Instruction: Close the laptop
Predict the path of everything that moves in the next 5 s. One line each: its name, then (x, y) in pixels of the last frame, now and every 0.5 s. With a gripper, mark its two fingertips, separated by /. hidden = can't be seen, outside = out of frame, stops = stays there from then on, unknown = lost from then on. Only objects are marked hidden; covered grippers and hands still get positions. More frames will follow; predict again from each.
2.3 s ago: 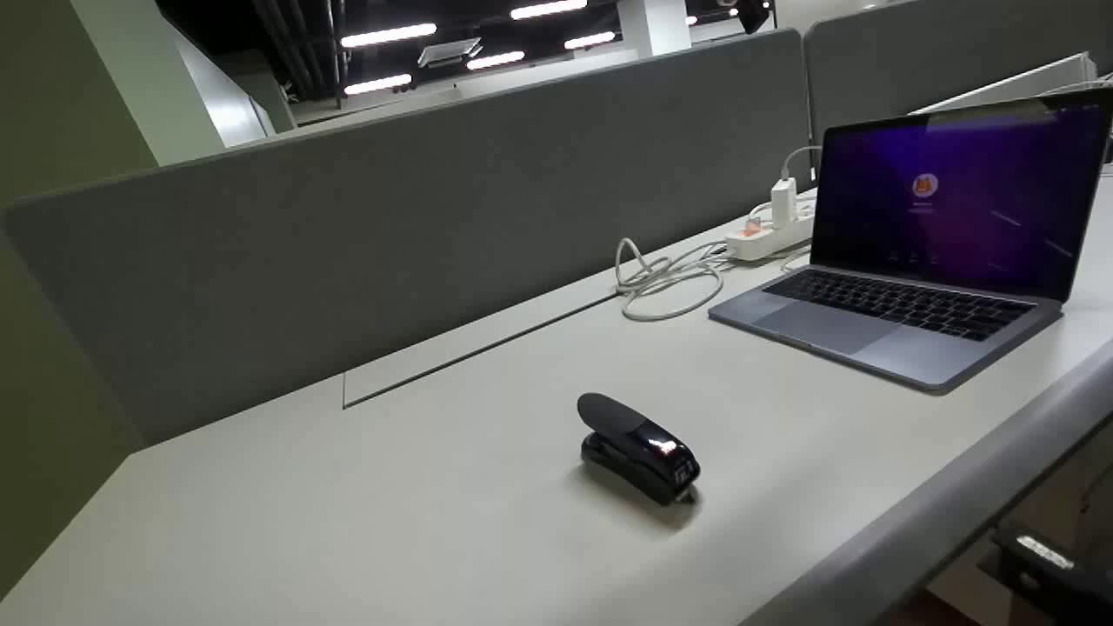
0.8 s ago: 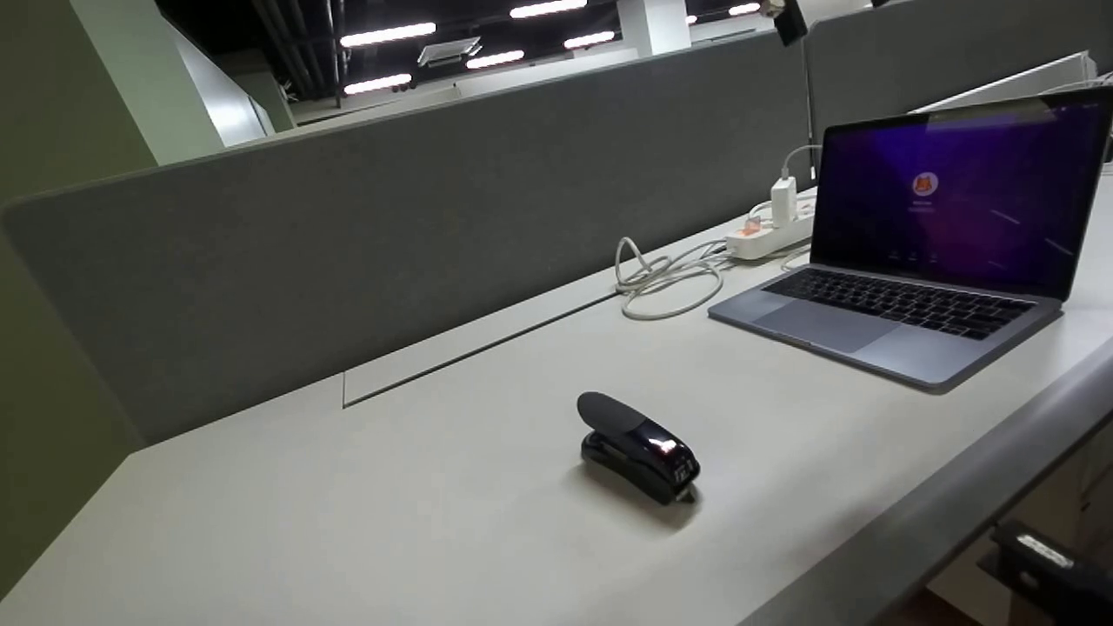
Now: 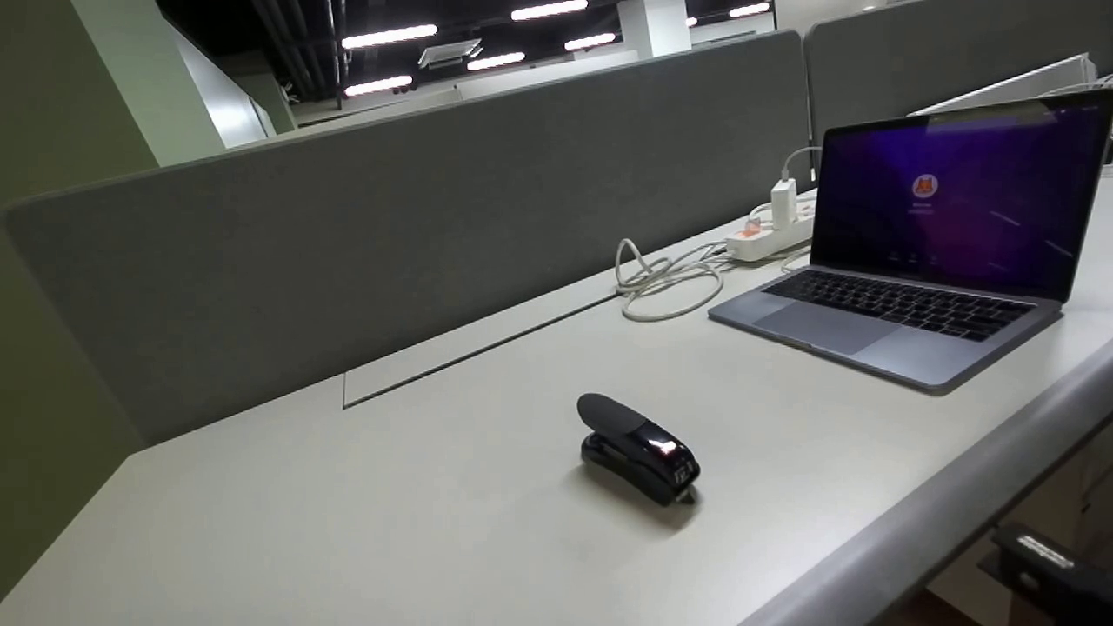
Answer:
gray laptop: (929, 247) (929, 247) (929, 247) (929, 247) (929, 247) (929, 247) (929, 247) (922, 247) (914, 248) (906, 255) (898, 274)
black robot gripper: outside outside (980, 20)/(1036, 10) (948, 58)/(995, 49) (917, 89)/(950, 87) (904, 110)/(934, 105) (892, 131)/(919, 123) (877, 145)/(903, 135) (858, 157)/(883, 145) (831, 174)/(850, 161) (807, 208)/(818, 192)

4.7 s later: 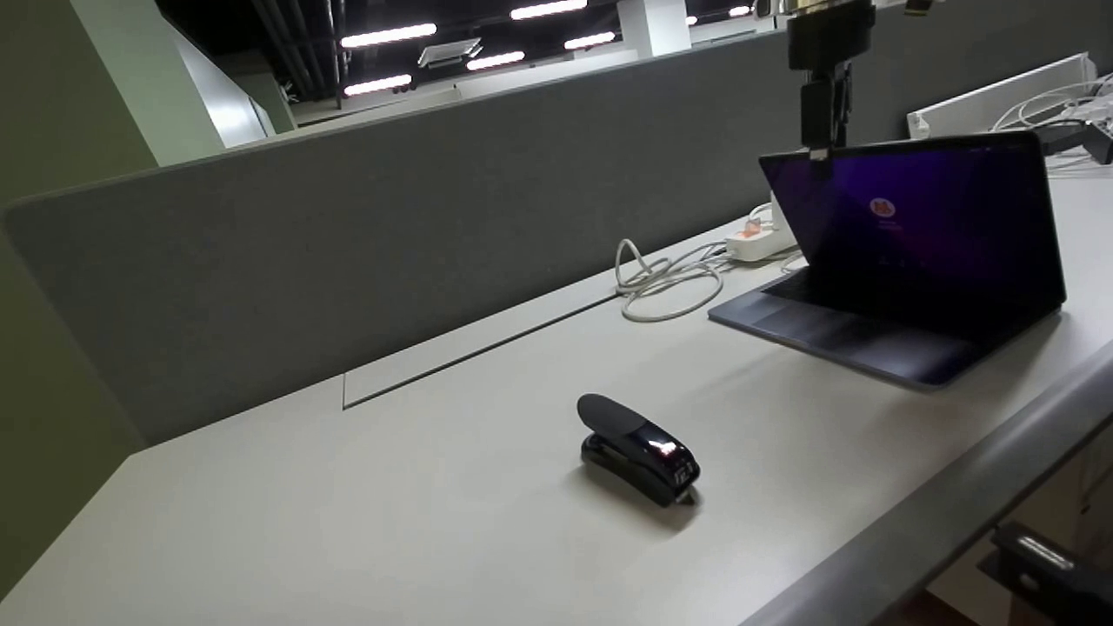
gray laptop: (903, 259) (896, 282) (889, 306) (889, 313) stops
black robot gripper: (821, 181)/(837, 167) (800, 222)/(809, 204) (790, 264)/(795, 245) (808, 283)/(809, 262) (824, 299)/(819, 277) (815, 308)/(805, 288) (813, 325)/(787, 307) (818, 336)/(780, 317) (831, 327)/(788, 307) (851, 308)/(803, 286) (871, 289)/(817, 265)

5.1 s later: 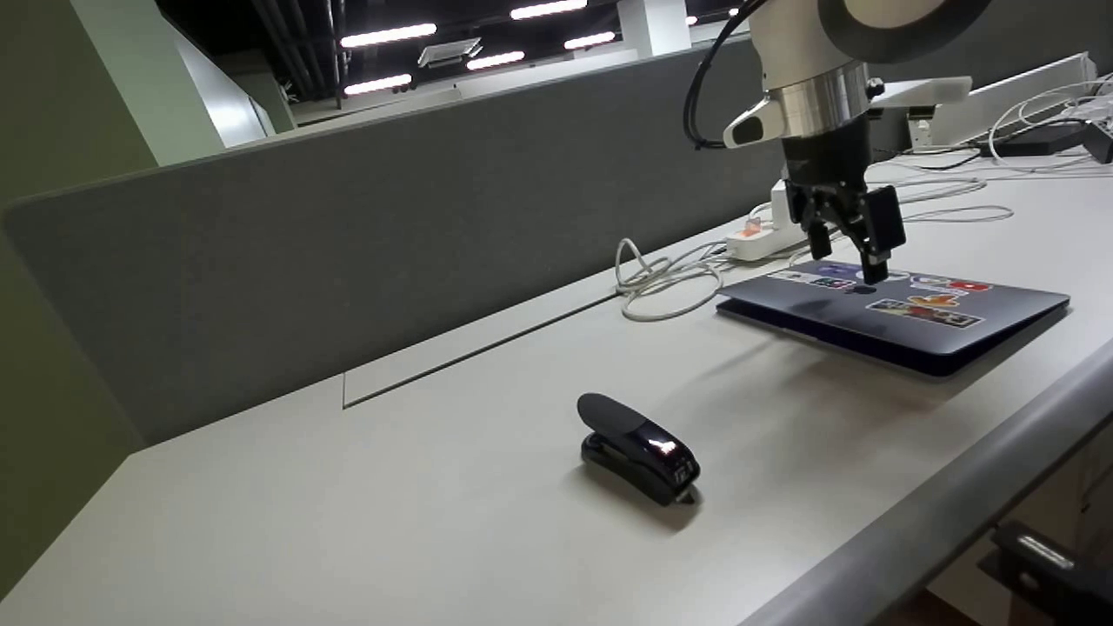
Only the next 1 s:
black robot gripper: (876, 283)/(821, 259) (867, 331)/(813, 297) (854, 343)/(808, 313)

